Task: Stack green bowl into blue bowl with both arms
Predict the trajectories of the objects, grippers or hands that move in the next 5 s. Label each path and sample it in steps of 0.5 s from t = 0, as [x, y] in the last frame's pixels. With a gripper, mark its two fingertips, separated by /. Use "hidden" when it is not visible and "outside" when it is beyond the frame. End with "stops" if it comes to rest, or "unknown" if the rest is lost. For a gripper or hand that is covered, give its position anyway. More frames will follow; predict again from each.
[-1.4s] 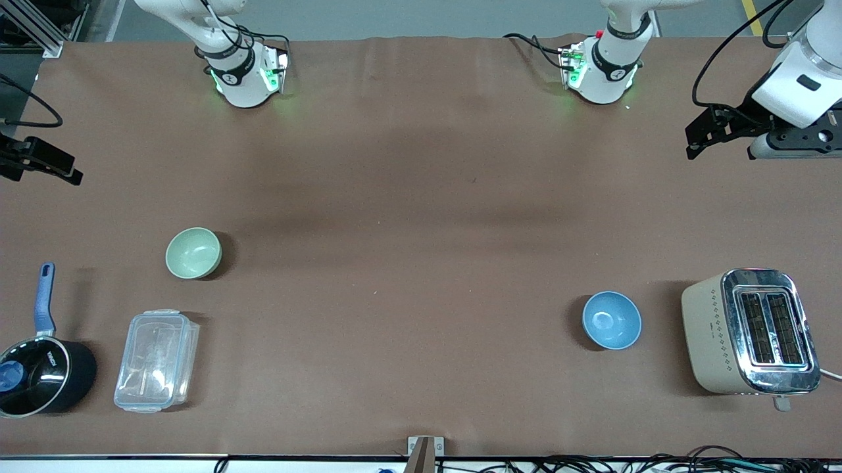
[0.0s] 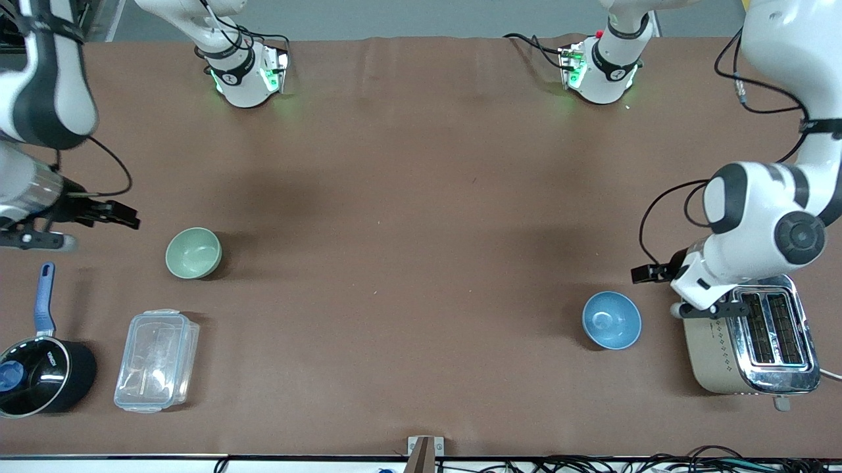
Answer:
green bowl: [193, 254] [193, 254] [193, 252] [187, 243] [172, 226] [230, 219] [308, 217] [368, 220] [393, 222] [412, 224] [410, 226]
blue bowl: [612, 321] [612, 321] [608, 321] [553, 300] [440, 254] [411, 235] stops
robot's left gripper: [635, 282]/[673, 280] [621, 312]/[648, 311] [626, 320]/[630, 320] [587, 310]/[589, 310] [460, 252]/[461, 252] [421, 227]/[423, 227] [429, 258]/[450, 252] [554, 285]/[592, 270] [675, 268]/[719, 257] [735, 249]/[793, 242] [744, 211]/[805, 205]
robot's right gripper: [95, 223]/[137, 225] [148, 232]/[182, 235] [165, 237]/[191, 240] [178, 241]/[181, 241] [154, 228]/[156, 228] [169, 208]/[172, 208] [277, 216]/[279, 217] [362, 216]/[364, 216] [386, 215]/[388, 215] [386, 218]/[388, 218] [372, 217]/[393, 222]

